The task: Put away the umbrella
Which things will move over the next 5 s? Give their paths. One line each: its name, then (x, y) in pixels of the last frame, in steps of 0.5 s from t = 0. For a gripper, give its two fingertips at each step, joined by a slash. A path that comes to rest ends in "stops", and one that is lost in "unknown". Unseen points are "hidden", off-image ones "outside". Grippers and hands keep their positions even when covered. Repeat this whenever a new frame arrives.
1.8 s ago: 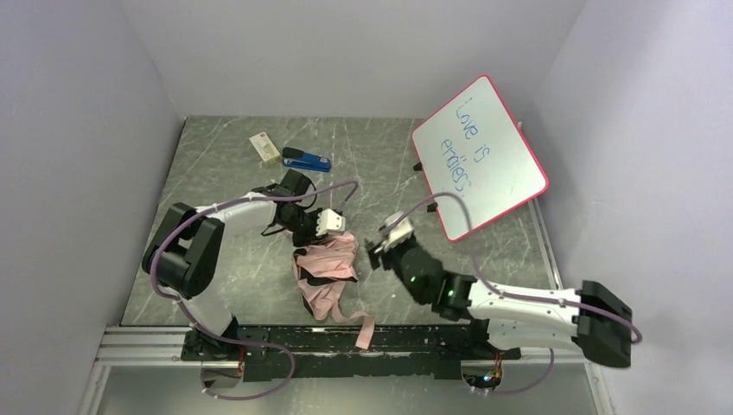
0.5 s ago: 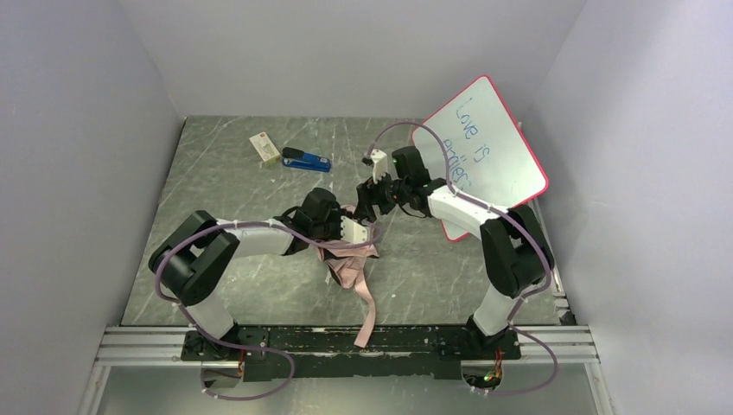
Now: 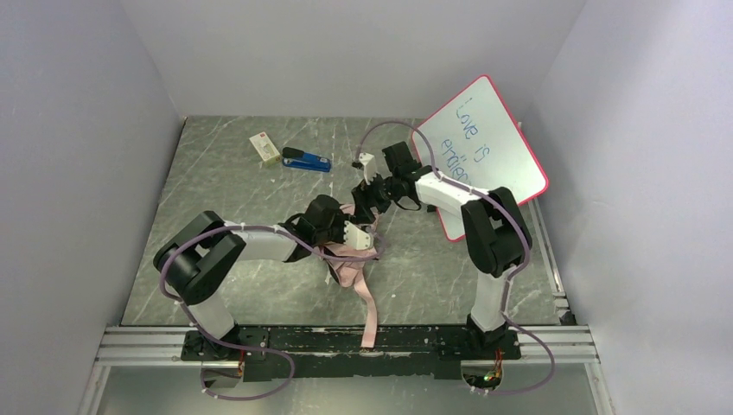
pink and black folding umbrella: (349, 244) (349, 244) (349, 244) (346, 243) (340, 247) (342, 251) (341, 253) (340, 254) (338, 255) (343, 246) (349, 234)
robot's left gripper: (342, 213)/(341, 219) (343, 215)/(342, 220) (338, 208)/(340, 220) (300, 177)/(313, 200) (272, 156)/(291, 175) (316, 169)/(324, 198) (336, 202)/(334, 228) (340, 222)/(335, 246) (336, 242)/(335, 247) (335, 240)/(335, 241) (339, 218)/(339, 220)
robot's right gripper: (353, 221)/(365, 207) (356, 227)/(363, 217) (358, 223)/(362, 219) (359, 223)/(363, 218) (352, 233)/(355, 226) (348, 250)/(350, 245) (349, 256)/(350, 251) (350, 258)/(350, 254) (349, 261)/(351, 253) (351, 260)/(372, 239) (382, 246)/(406, 243)

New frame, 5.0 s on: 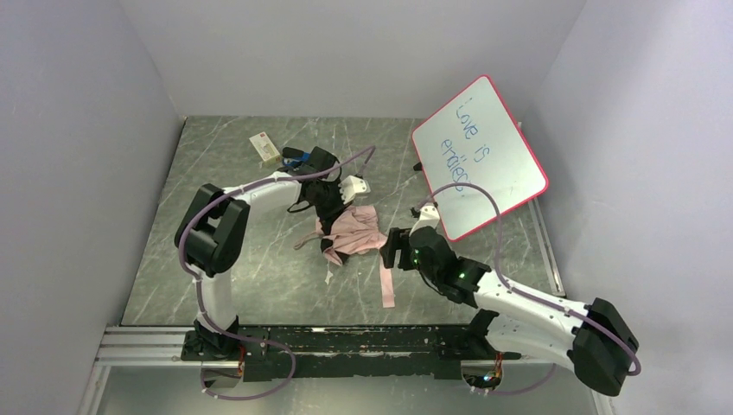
robot's right gripper: (381, 249)/(405, 246) (385, 249)/(405, 249) (378, 243)/(393, 243) (375, 246)/(386, 247) (378, 252)/(383, 253) (373, 258)/(374, 258) (367, 265)/(367, 265) (349, 266)/(349, 266) (348, 272)/(348, 272) (349, 287)/(351, 287) (353, 297)/(357, 296)

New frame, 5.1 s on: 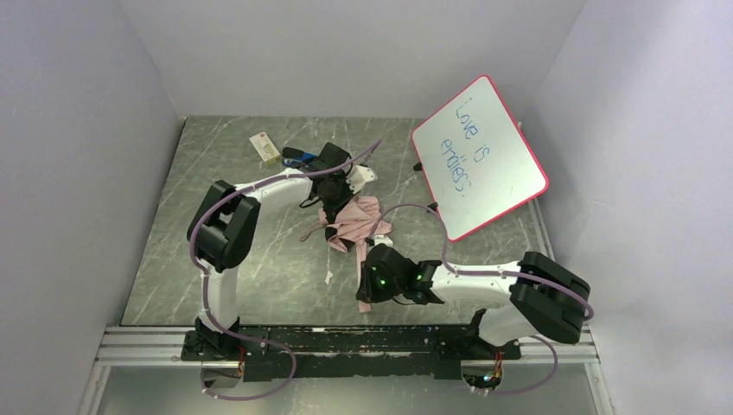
pink and black folding umbrella: (354, 222) (356, 211) (357, 211) (359, 215) (364, 223) (367, 230) (369, 233) stops
robot's left gripper: (340, 205)/(341, 207) (340, 196)/(341, 198) (341, 196)/(342, 198) (346, 201)/(347, 203) (356, 214)/(357, 216) (361, 221)/(361, 222) (361, 222)/(361, 224) (362, 223)/(362, 225) (362, 224)/(362, 226) (357, 206)/(360, 226) (302, 194)/(317, 217)
robot's right gripper: (357, 298)/(363, 297) (368, 313)/(378, 309) (405, 240)/(420, 241) (412, 206)/(427, 208) (396, 190)/(415, 187) (390, 179)/(405, 164) (385, 210)/(389, 190) (375, 225)/(375, 207) (373, 233)/(374, 222) stops

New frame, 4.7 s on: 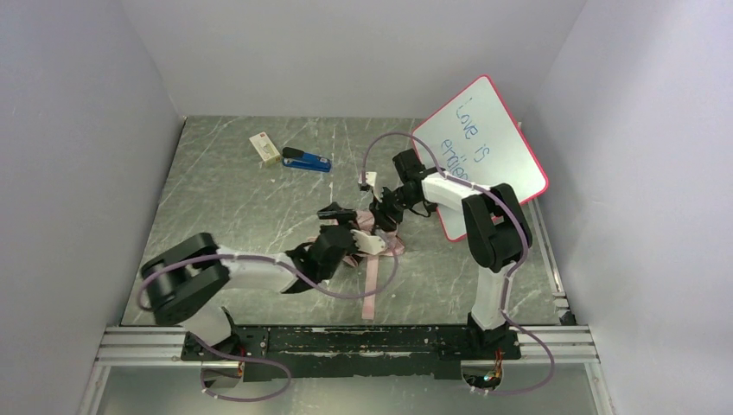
pink and black folding umbrella: (366, 236) (363, 238) (361, 239) (360, 242) (360, 247) (360, 250) (360, 250) (360, 250) (360, 251) (360, 250) (358, 228)
robot's left gripper: (337, 201)/(346, 225) (274, 173)/(297, 194) (304, 150)/(323, 172) (340, 187)/(347, 210) (355, 205)/(354, 229) (357, 228)/(353, 250) (355, 242)/(350, 262) (354, 251)/(353, 253) (354, 250)/(353, 253) (352, 247)/(352, 252) (352, 226)/(353, 232)
robot's right gripper: (374, 232)/(375, 222) (373, 232)/(375, 222) (367, 236)/(370, 224) (366, 244)/(369, 234) (366, 255)/(367, 247) (366, 256)/(367, 248) (367, 257)/(368, 249) (367, 259)/(369, 247) (374, 267)/(387, 249) (405, 222)/(427, 217) (398, 205)/(419, 201)

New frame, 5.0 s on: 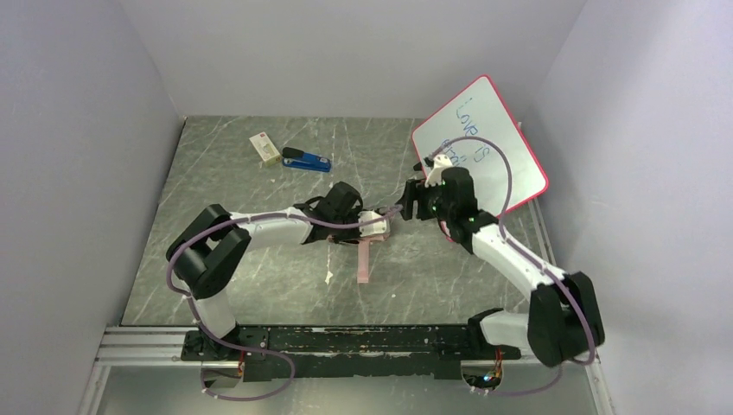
pink and black folding umbrella: (357, 226) (358, 227) (359, 230) (359, 230) (357, 230) (356, 229) (357, 232) (358, 237) (360, 238) stops
robot's left gripper: (352, 225)/(353, 231) (352, 224)/(353, 230) (353, 226)/(353, 231) (353, 227)/(353, 232) (352, 228)/(352, 234) (331, 225)/(334, 239) (280, 208)/(289, 219) (308, 188)/(315, 200) (335, 195)/(337, 212) (357, 198)/(355, 221) (358, 234)/(353, 255)
robot's right gripper: (397, 204)/(418, 200) (380, 197)/(398, 186) (370, 208)/(380, 190) (367, 225)/(372, 206) (368, 227)/(370, 221) (367, 224)/(369, 218) (365, 219)/(367, 213) (373, 232)/(375, 227) (373, 236)/(375, 230) (371, 245)/(372, 241) (370, 247)/(370, 243)

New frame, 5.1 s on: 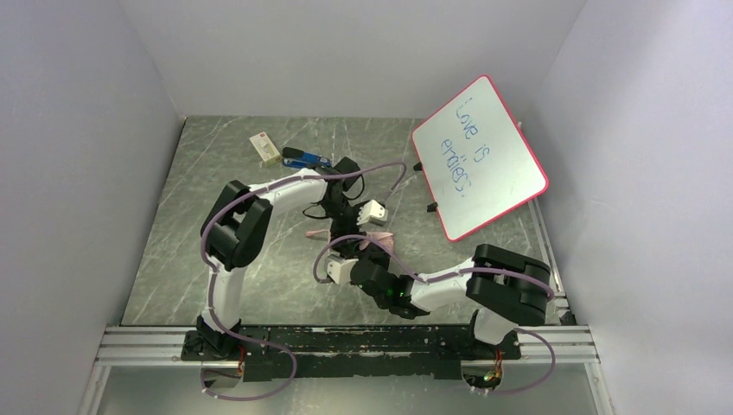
pink and black folding umbrella: (361, 243) (361, 244) (360, 243) (358, 239) (356, 236) (356, 233) (356, 232) (356, 231) (355, 225) (354, 219) (353, 213)
robot's left gripper: (357, 237)/(352, 258) (355, 248)/(354, 251) (355, 244)/(354, 249) (353, 238)/(353, 242) (351, 232)/(351, 236) (350, 231)/(351, 235) (350, 231)/(351, 235) (350, 231)/(351, 235) (349, 228)/(350, 232) (349, 227)/(350, 231) (345, 211)/(347, 215)
robot's right gripper: (369, 248)/(370, 244) (367, 249)/(369, 240) (370, 240)/(387, 227) (378, 247)/(395, 241) (369, 255)/(383, 252) (361, 256)/(376, 253) (358, 254)/(369, 251) (364, 253)/(364, 253) (371, 266)/(372, 266) (372, 279)/(372, 279) (375, 318)/(375, 318)

